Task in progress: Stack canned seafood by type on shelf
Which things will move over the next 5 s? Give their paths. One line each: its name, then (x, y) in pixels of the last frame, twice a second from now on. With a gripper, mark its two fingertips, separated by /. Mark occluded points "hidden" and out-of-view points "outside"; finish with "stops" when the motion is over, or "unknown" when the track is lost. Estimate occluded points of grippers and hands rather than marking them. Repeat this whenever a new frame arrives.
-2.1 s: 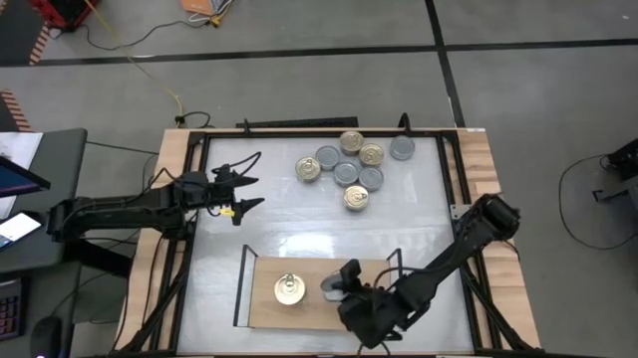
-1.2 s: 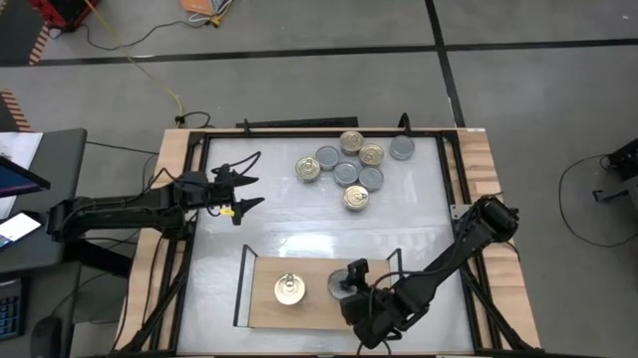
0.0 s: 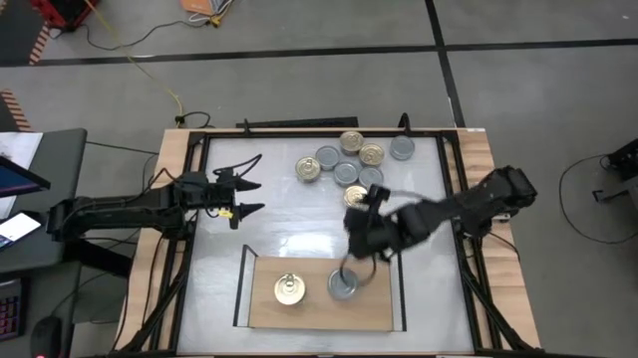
silver can: (371, 179) hidden (371, 179) (371, 179) (372, 179) (378, 180) (384, 180) (388, 181) (387, 178) (384, 178) (376, 184)
robot's right gripper: (347, 220)/(355, 199) (355, 183)/(366, 167) (369, 171)/(382, 159) (384, 179)/(398, 170) (382, 180)/(396, 171) (379, 181)/(393, 172) (392, 189)/(405, 179) (388, 183)/(397, 167) (369, 185)/(375, 168) (380, 192)/(379, 175) (383, 195)/(381, 187)

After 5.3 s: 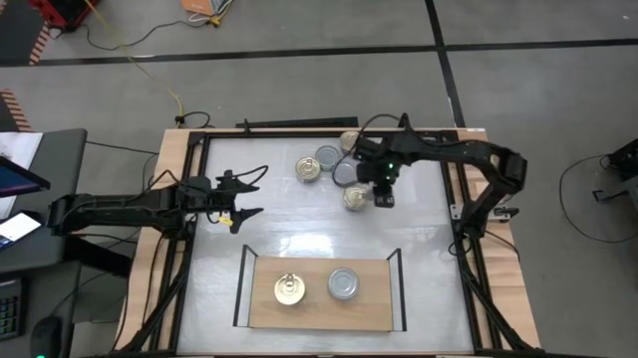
silver can: (371, 188) (350, 227) (346, 266) (344, 284) stops
robot's right gripper: (376, 198)/(376, 190) (347, 229)/(347, 224) (343, 280)/(343, 275) (341, 290)/(341, 283) (336, 284)/(338, 276) (335, 275)/(339, 268) (334, 275)/(338, 268) (335, 268)/(339, 261) (340, 222)/(346, 212) (359, 188)/(370, 179) (366, 190)/(378, 181)

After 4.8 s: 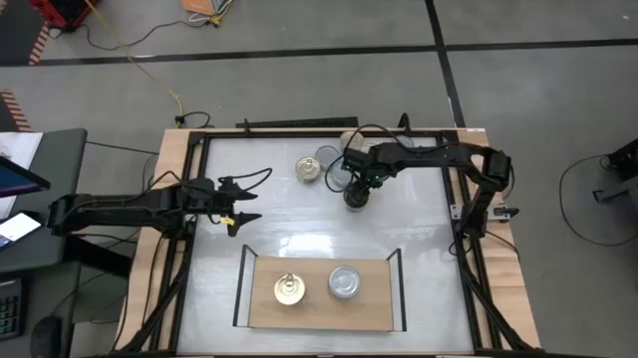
gold pull-tab can: (356, 198) (361, 197) (388, 190) (392, 190) hidden hidden hidden hidden (412, 191) (413, 193) (389, 200)
robot's right gripper: (361, 190)/(373, 181) (372, 189)/(384, 180) (398, 181)/(409, 170) (403, 176)/(414, 164) (404, 193)/(417, 184) (408, 207)/(420, 198) (401, 207)/(403, 191) (401, 206)/(398, 186) (410, 202)/(402, 182) (416, 199)/(410, 187) (393, 198)/(391, 186)

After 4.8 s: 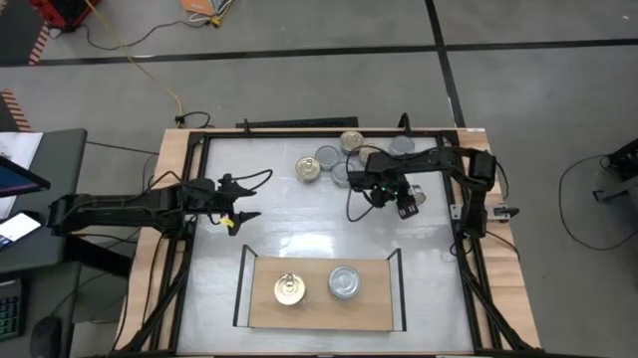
gold pull-tab can: (413, 196) (352, 205) (310, 236) (289, 284) stops
robot's right gripper: (414, 201)/(409, 190) (348, 201)/(348, 191) (310, 241)/(308, 233) (289, 283)/(288, 275) (284, 281)/(286, 277) (289, 288)/(290, 283) (289, 288)/(291, 281) (288, 288)/(291, 281) (289, 287)/(294, 280) (288, 281)/(295, 275) (292, 286)/(299, 279)

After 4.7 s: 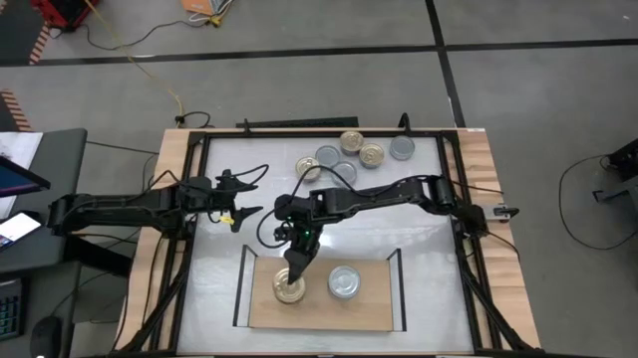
robot's right gripper: (290, 285)/(296, 278) (290, 285)/(298, 278) (286, 285)/(294, 277) (291, 285)/(299, 275) (288, 286)/(296, 274) (287, 281)/(293, 267) (336, 207)/(344, 187) (354, 189)/(364, 172) (377, 173)/(392, 161) (378, 159)/(394, 150) (382, 156)/(397, 148)

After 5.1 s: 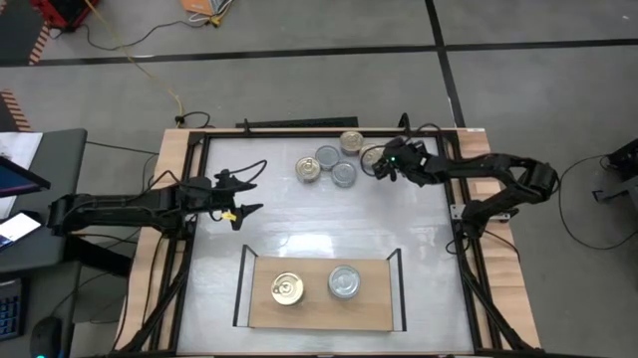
gold pull-tab can: (371, 156) (374, 157) (379, 162) (384, 167) (387, 172) (385, 175) (357, 202) (322, 234) (299, 260) (294, 275) (290, 287)
robot's right gripper: (381, 157)/(397, 149) (383, 168)/(398, 160) (393, 193)/(408, 184) (394, 173)/(408, 162) (386, 174)/(399, 164) (383, 181)/(392, 172) (361, 188)/(366, 181) (320, 226)/(322, 217) (295, 273)/(296, 263) (289, 290)/(293, 283) (286, 289)/(293, 282)

